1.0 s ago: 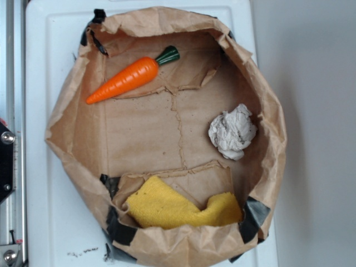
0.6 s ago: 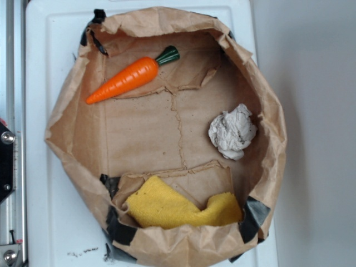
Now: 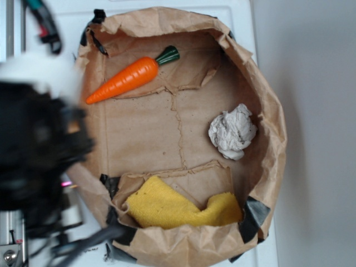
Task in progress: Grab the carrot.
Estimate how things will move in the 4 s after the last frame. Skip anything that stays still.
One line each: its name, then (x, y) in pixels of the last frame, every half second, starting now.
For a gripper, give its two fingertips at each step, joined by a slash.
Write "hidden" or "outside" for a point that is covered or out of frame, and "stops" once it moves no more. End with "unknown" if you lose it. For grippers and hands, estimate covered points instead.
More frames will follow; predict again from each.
orange toy carrot: (133, 76) hidden hidden hidden (133, 76) (133, 76) (169, 86) (171, 94) (160, 106)
black robot gripper: (42, 122)/(36, 178) (190, 106)/(189, 162) (221, 102)/(221, 158) (210, 88)/(210, 143) (159, 42)/(156, 97) (134, 60)/(135, 91) (166, 75)/(167, 100) (168, 82)/(169, 107) (156, 93)/(157, 120)

